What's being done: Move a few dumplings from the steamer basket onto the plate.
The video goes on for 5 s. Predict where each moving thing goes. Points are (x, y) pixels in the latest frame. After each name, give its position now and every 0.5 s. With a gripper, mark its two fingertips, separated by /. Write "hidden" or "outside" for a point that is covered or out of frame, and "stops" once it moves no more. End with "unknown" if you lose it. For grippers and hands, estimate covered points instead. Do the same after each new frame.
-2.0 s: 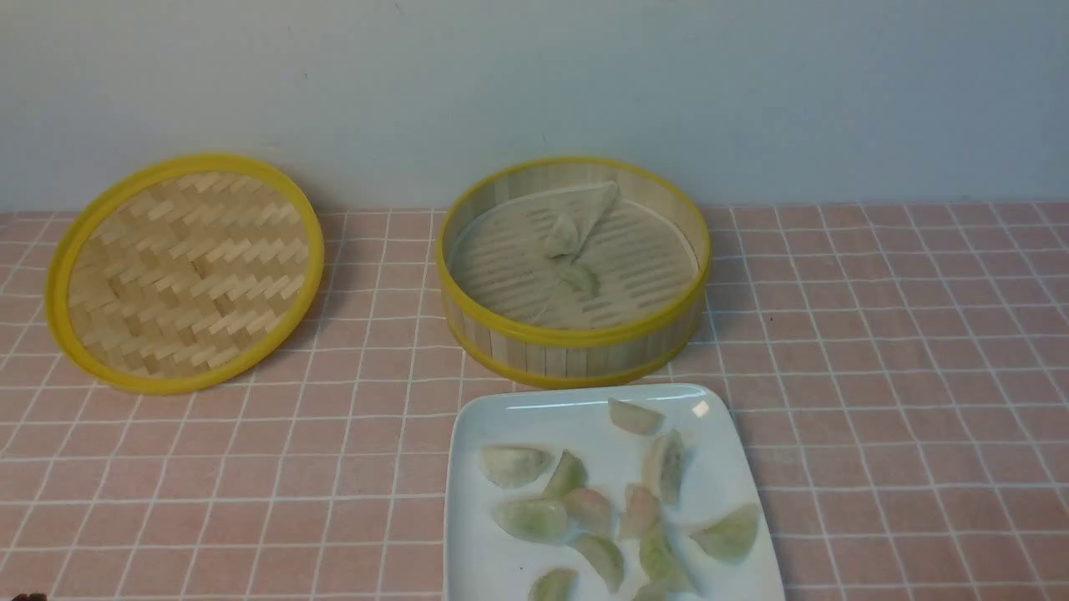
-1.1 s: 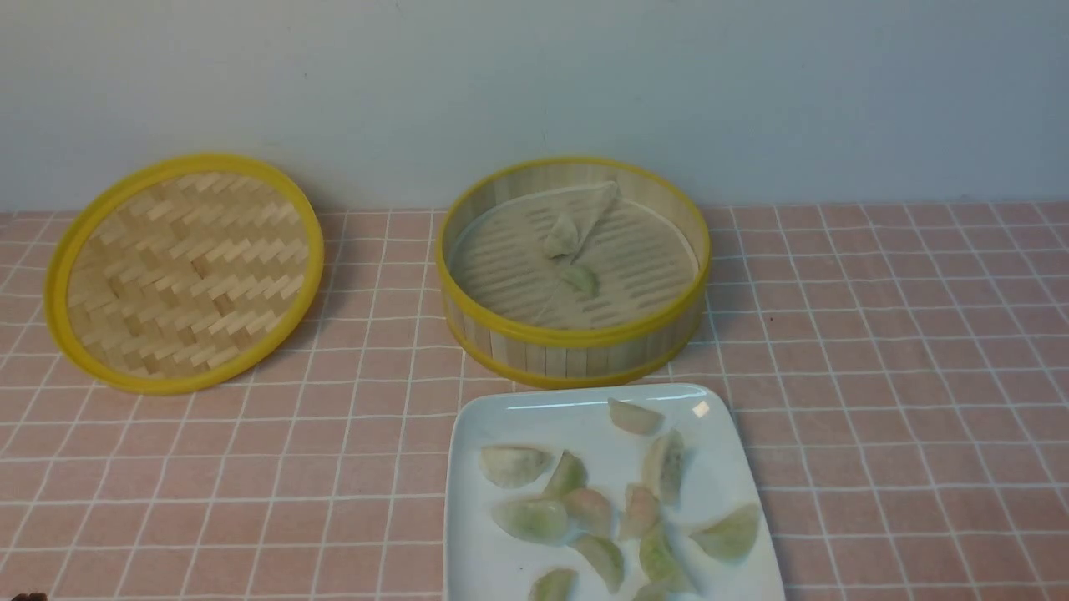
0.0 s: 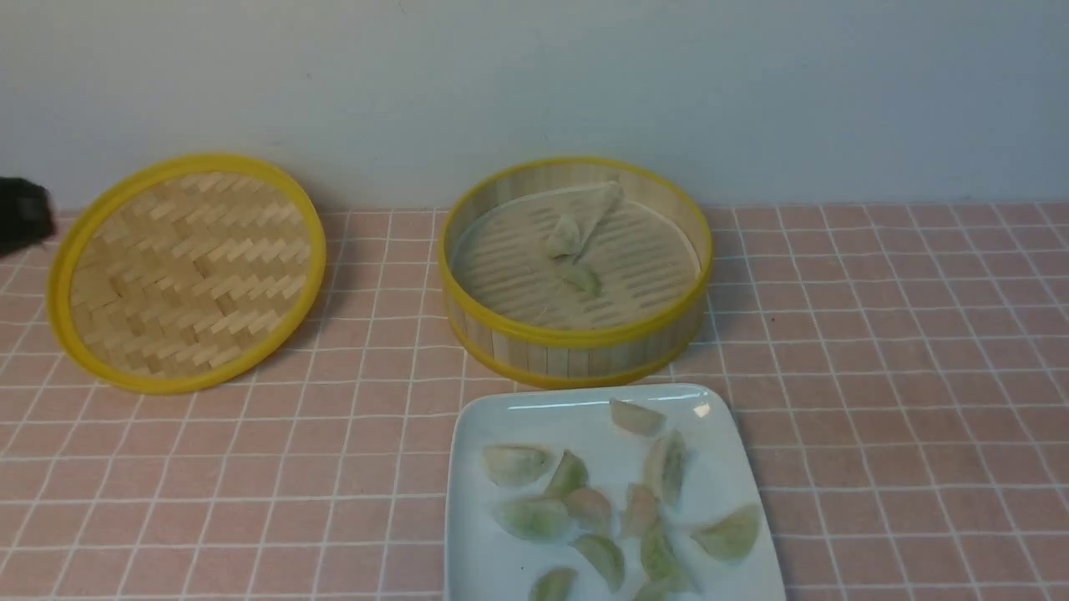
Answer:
pale whitish dumpling: (561, 235) (561, 235) (561, 235) (561, 235) (552, 213) (543, 190) (534, 209) (520, 393) (519, 568) stops
robot's left gripper: (45, 218)/(45, 218) (410, 225)/(410, 225) (518, 211)/(518, 211) (545, 216)/(563, 225) (550, 238)/(569, 247) (547, 214)/(567, 224) (531, 214)/(557, 223) (505, 522)/(531, 541) (481, 510)/(526, 546) (403, 348)/(404, 348) (181, 221)/(181, 221)
robot's right gripper: outside (1040, 272)/(1040, 272) (1046, 280)/(1046, 280) (1049, 279)/(1049, 279) (1049, 279)/(1049, 279) (1047, 279)/(1048, 279) outside outside outside (813, 251)/(813, 251) (621, 229)/(634, 222)

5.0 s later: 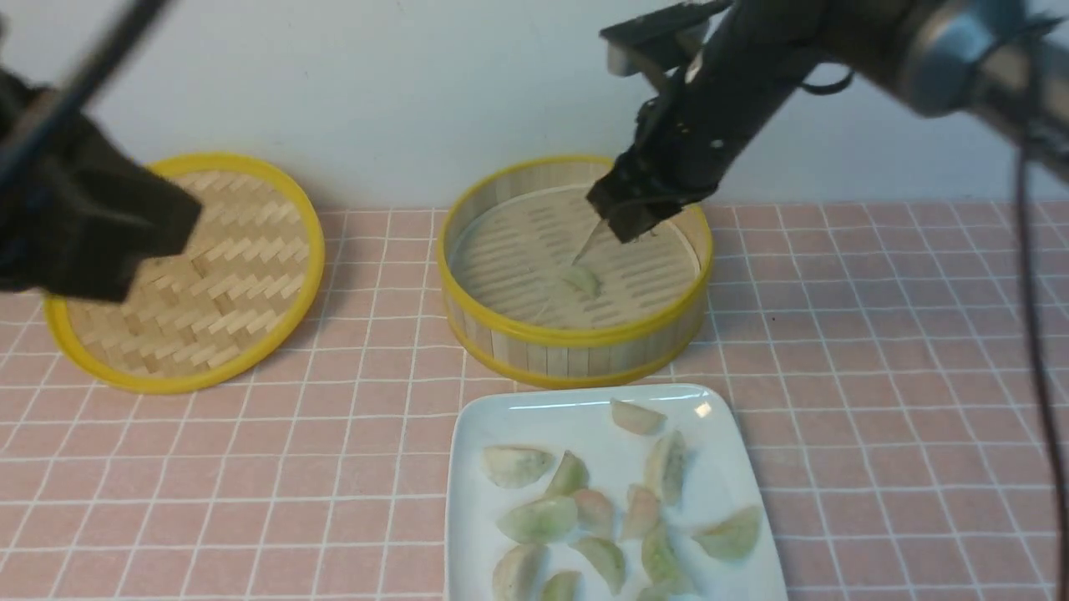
light green dumpling: (578, 279) (578, 279) (590, 270) (619, 247) (611, 449) (610, 462) stops
robot's left gripper: (181, 221)/(181, 221) (21, 406)/(21, 406) outside outside outside outside (85, 303)/(85, 303) (181, 208)/(181, 208) (47, 274)/(47, 274) (45, 276)/(45, 276) (16, 494)/(16, 494)
robot's right gripper: (621, 229)/(634, 222) (573, 276)/(606, 257) (579, 279)/(592, 271) (604, 234)/(621, 227) (597, 447)/(623, 432) (626, 290)/(659, 276) outside outside outside stops

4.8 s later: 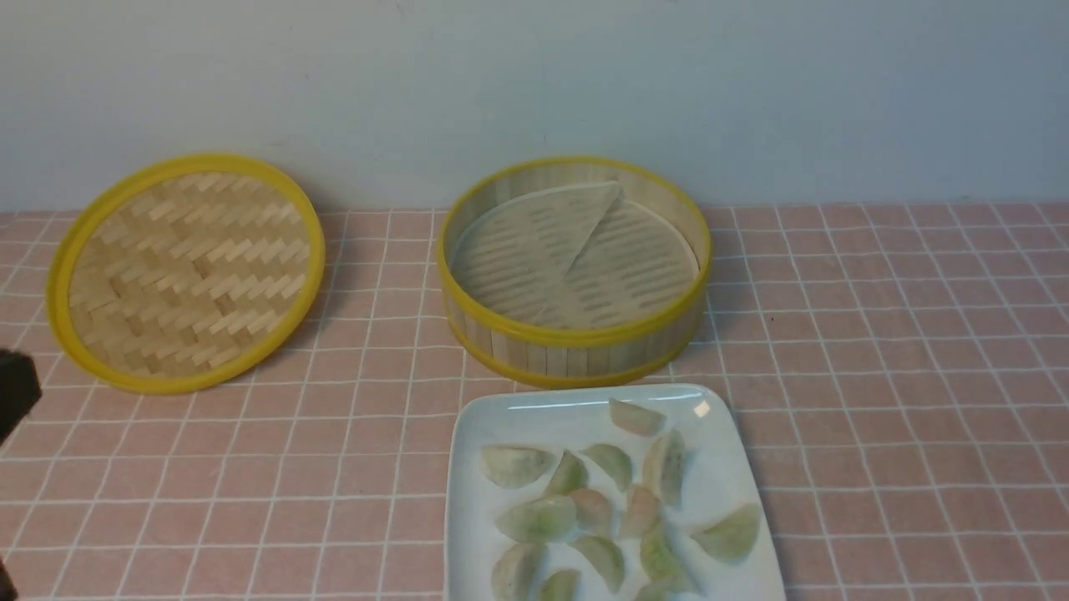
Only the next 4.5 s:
robot's left gripper: (32, 364)/(32, 364) (59, 595)/(59, 595) outside stops

